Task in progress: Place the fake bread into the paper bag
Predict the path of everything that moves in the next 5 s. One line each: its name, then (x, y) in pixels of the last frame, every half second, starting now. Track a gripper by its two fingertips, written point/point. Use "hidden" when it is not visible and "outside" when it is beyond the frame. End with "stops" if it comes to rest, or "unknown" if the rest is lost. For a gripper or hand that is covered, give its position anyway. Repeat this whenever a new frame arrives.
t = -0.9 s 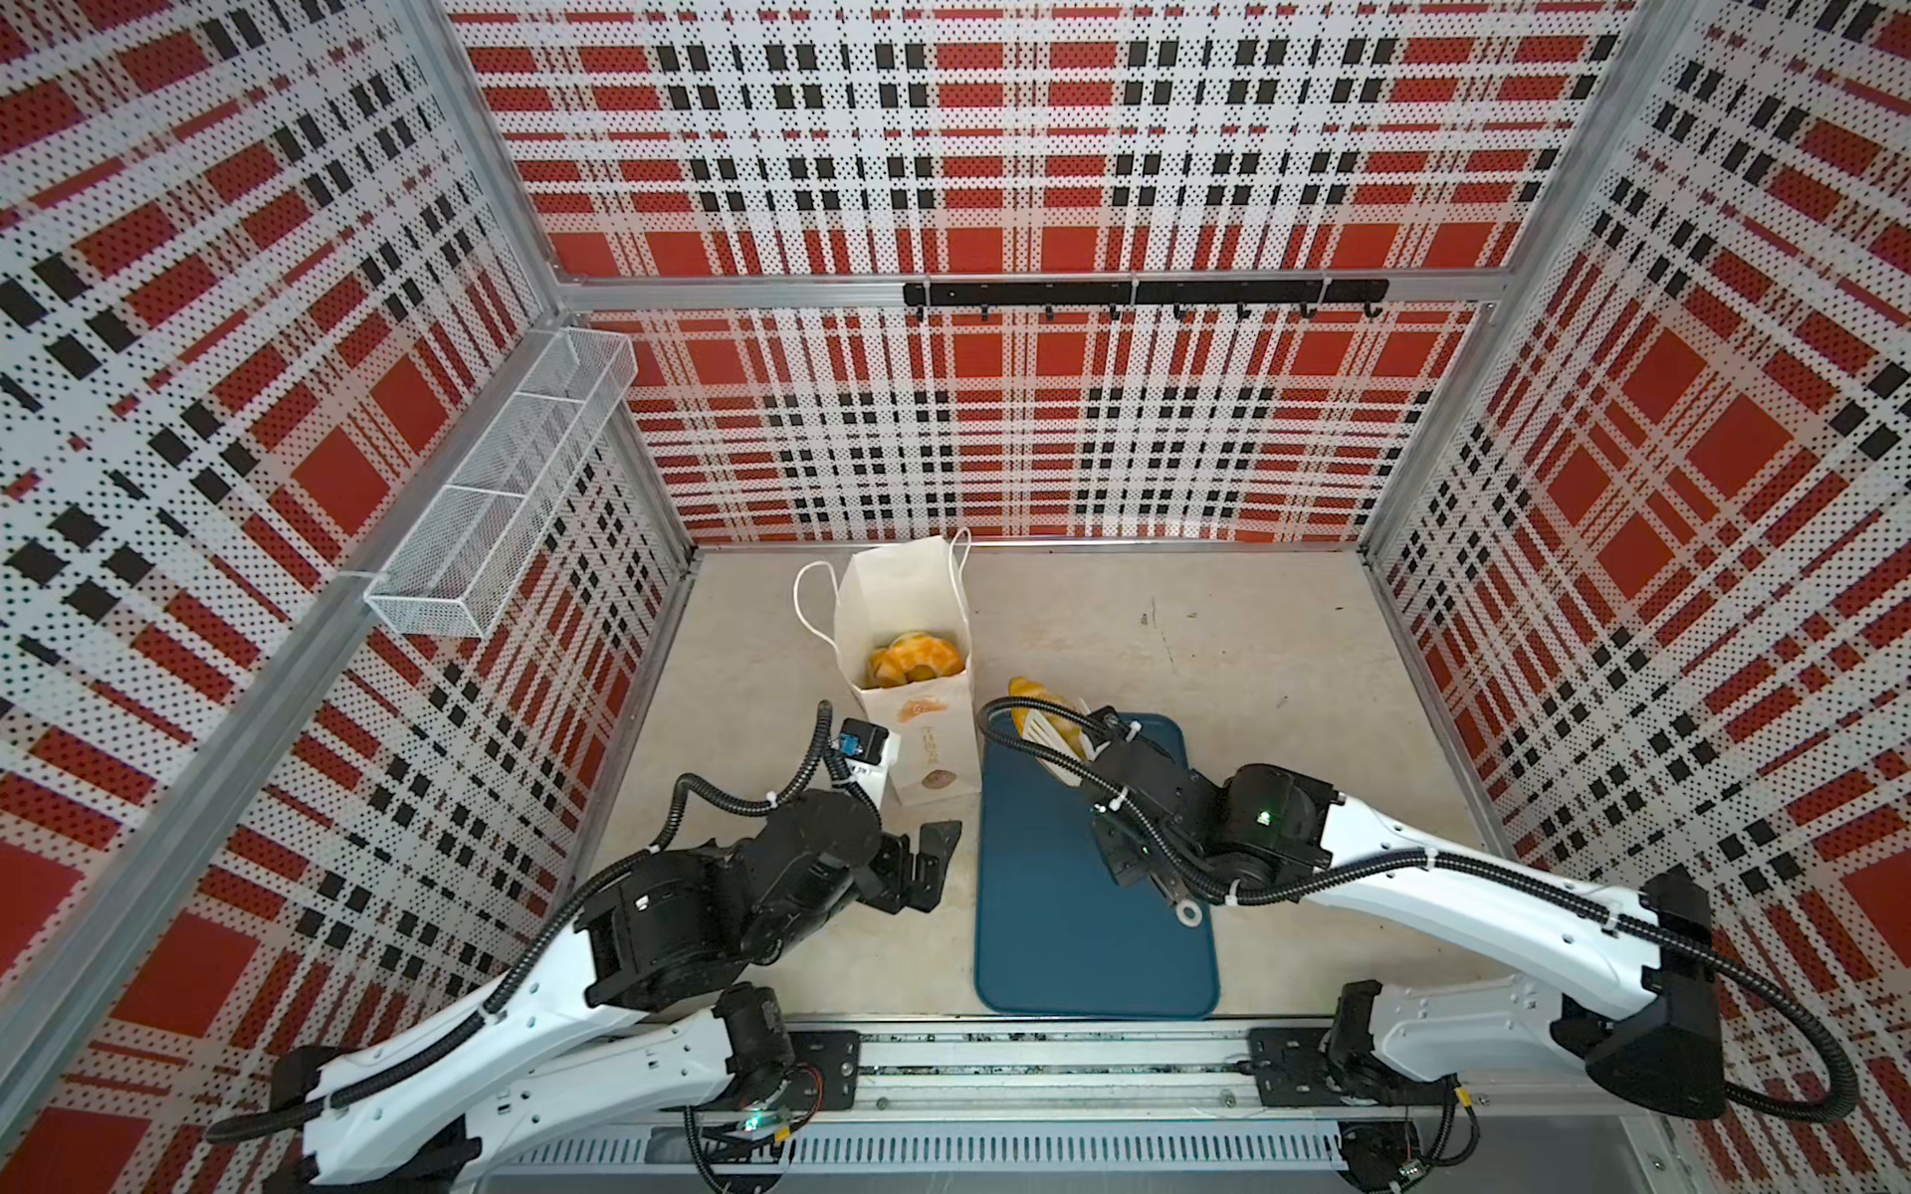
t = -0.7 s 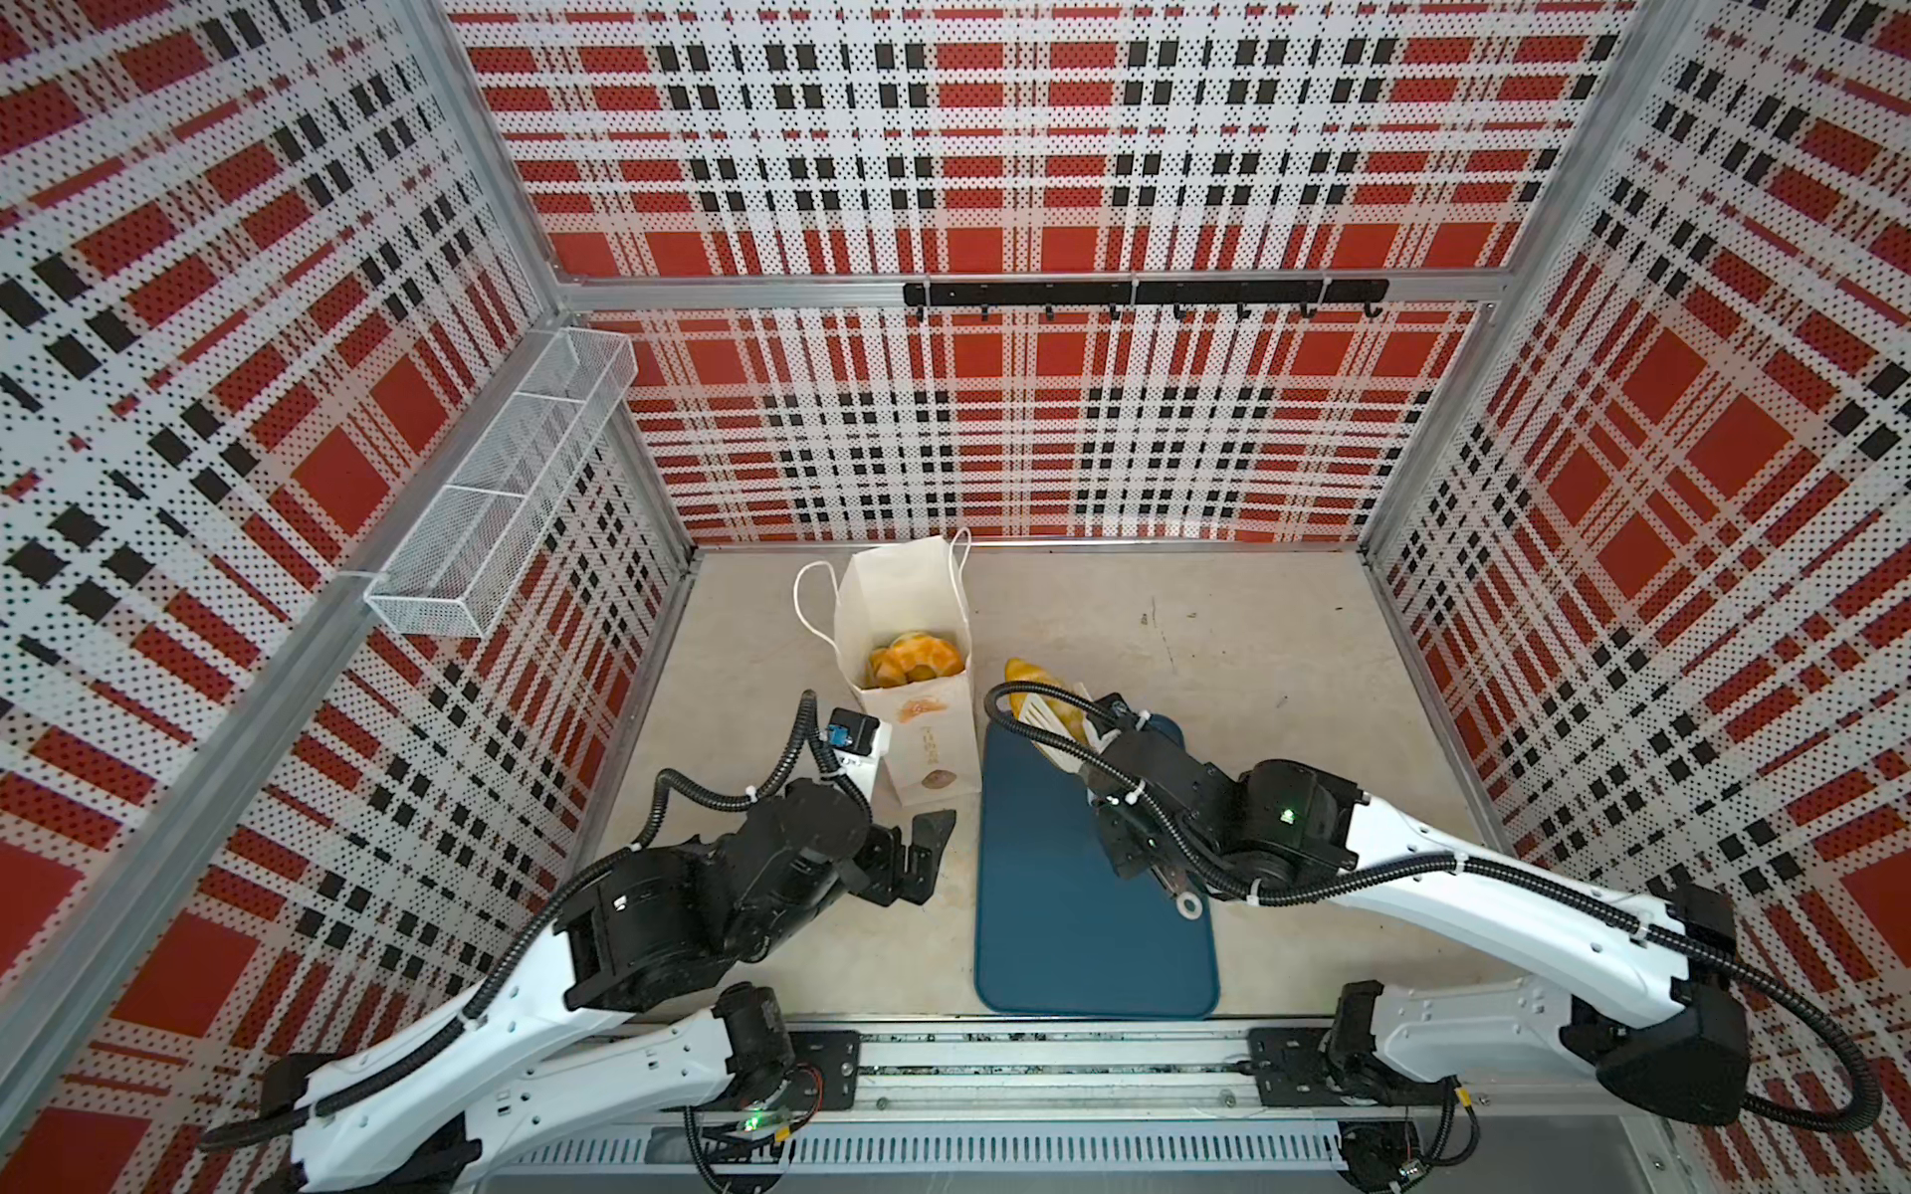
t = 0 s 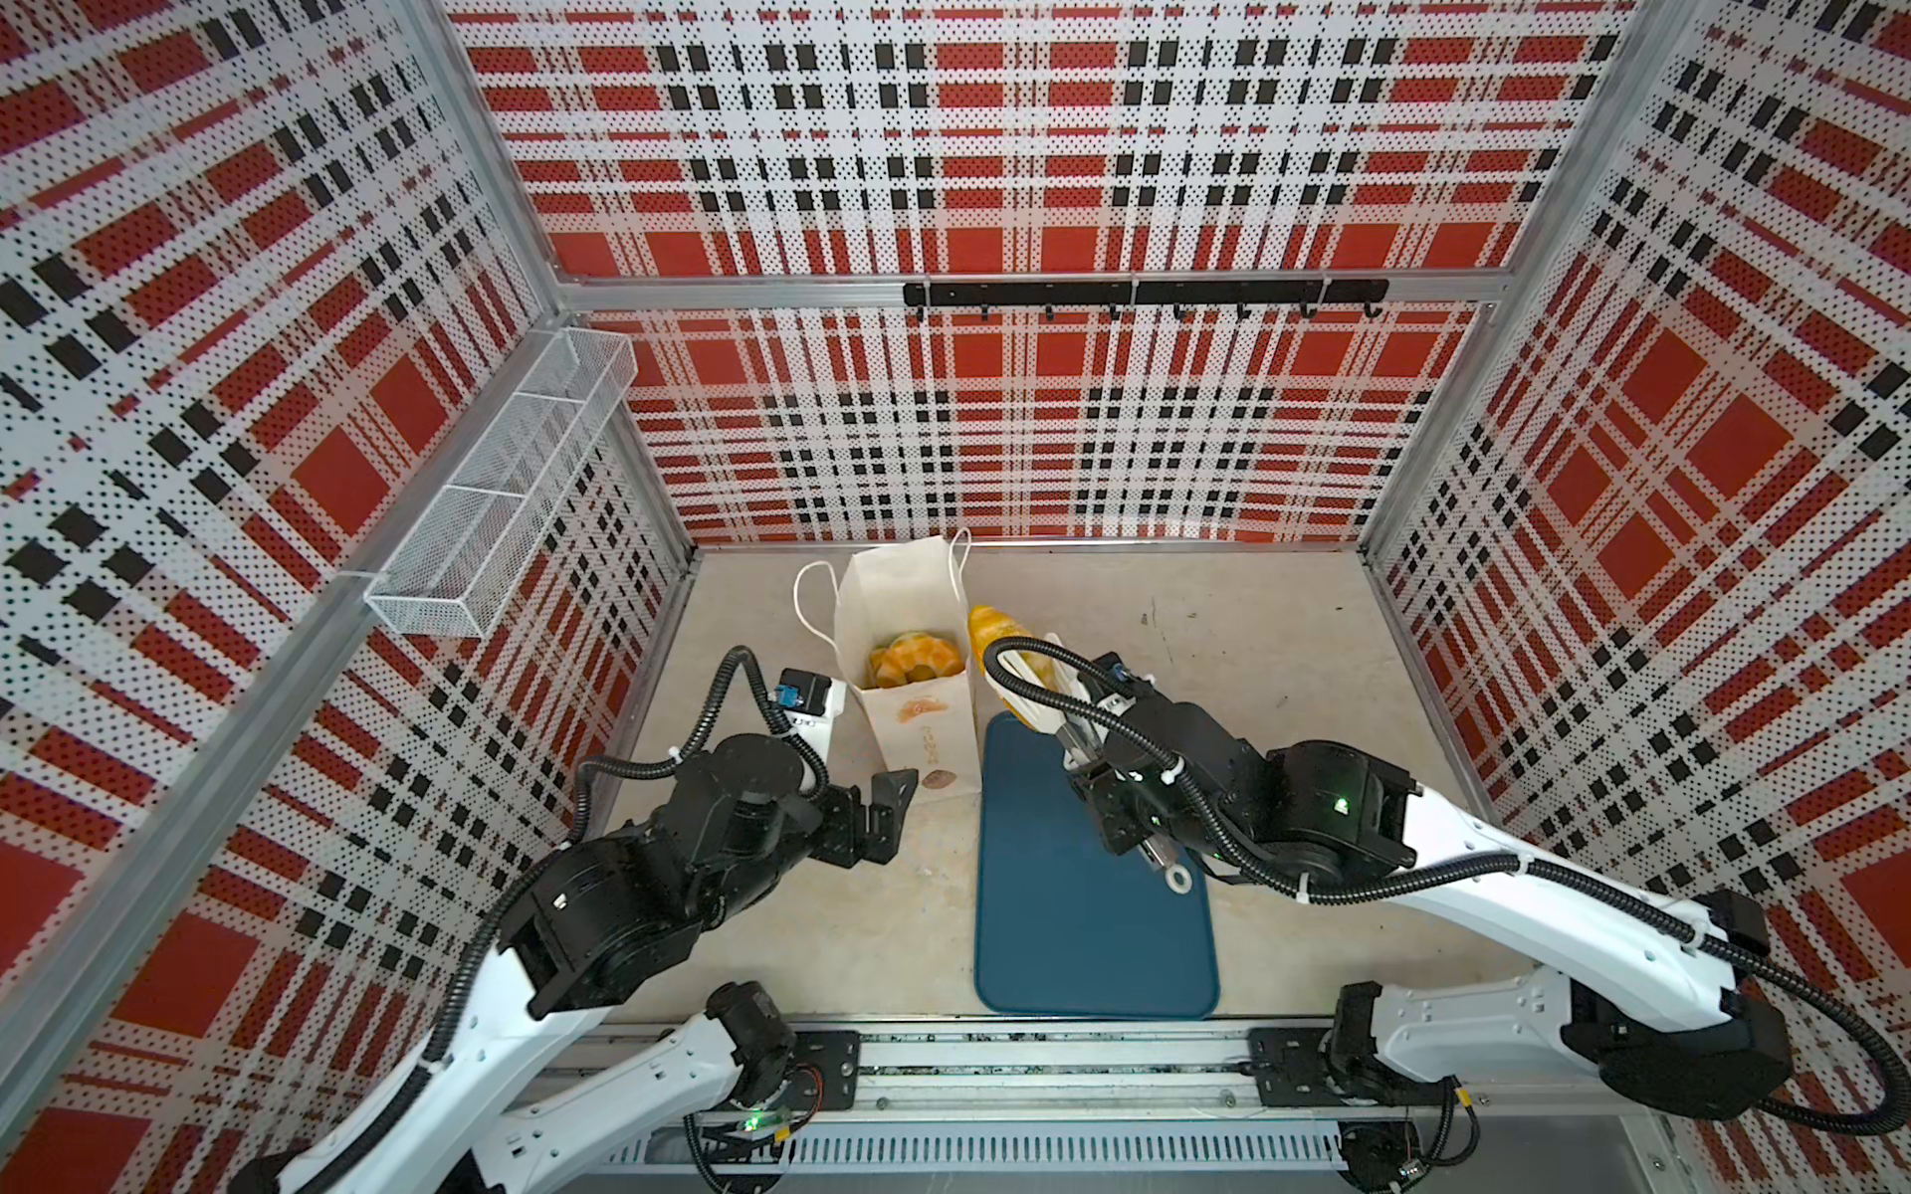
yellow fake bread: (1003, 648) (914, 621) (881, 588) (893, 585) (893, 603) (897, 654) stops
metal tongs with white tips: (1084, 761) (1006, 725) (964, 690) (967, 678) (964, 681) (969, 673) (991, 666) (1063, 670) (1180, 691) (1240, 731) (1247, 741)
right gripper: (1078, 779)/(1111, 758) (1003, 746)/(1036, 725) (961, 710)/(994, 690) (961, 696)/(997, 675) (950, 696)/(988, 672) (949, 692)/(1003, 662) (972, 691)/(1026, 658) (1036, 702)/(1099, 671) (1158, 716)/(1214, 699) (1221, 743)/(1268, 736) (1227, 748)/(1272, 746)

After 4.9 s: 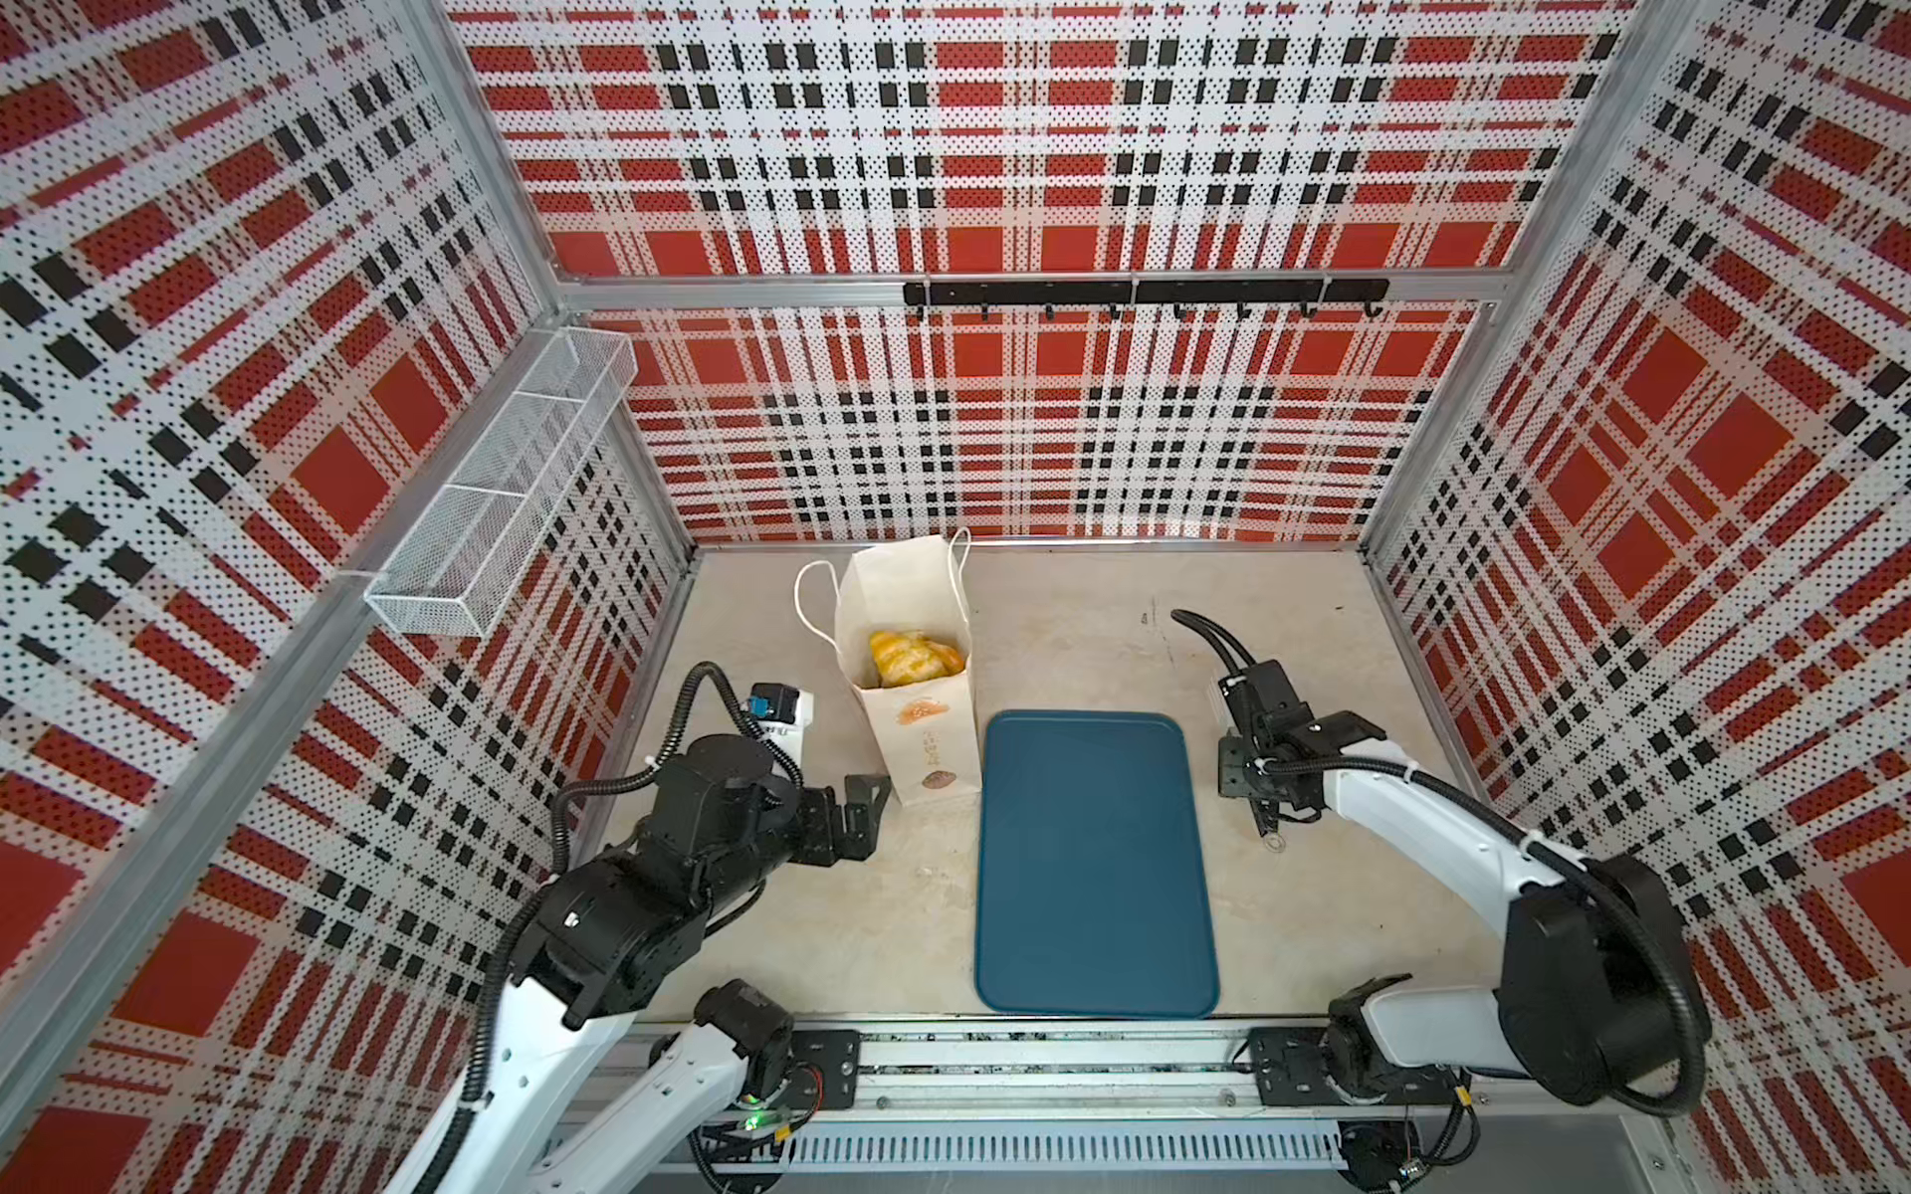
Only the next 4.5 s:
left gripper: (887, 779)/(854, 779) (887, 779)/(854, 779) (890, 779)/(857, 779) (882, 774)/(855, 774) (845, 754)/(816, 759) (847, 736)/(784, 741) (860, 719)/(755, 722) (842, 688)/(755, 690) stops
right gripper: (1227, 749)/(1272, 746) (1224, 743)/(1272, 743) (1221, 740)/(1272, 740) (1211, 740)/(1277, 740) (1236, 728)/(1307, 728) (1238, 723)/(1324, 721) (1233, 719)/(1338, 716) (1244, 699)/(1350, 704) stops

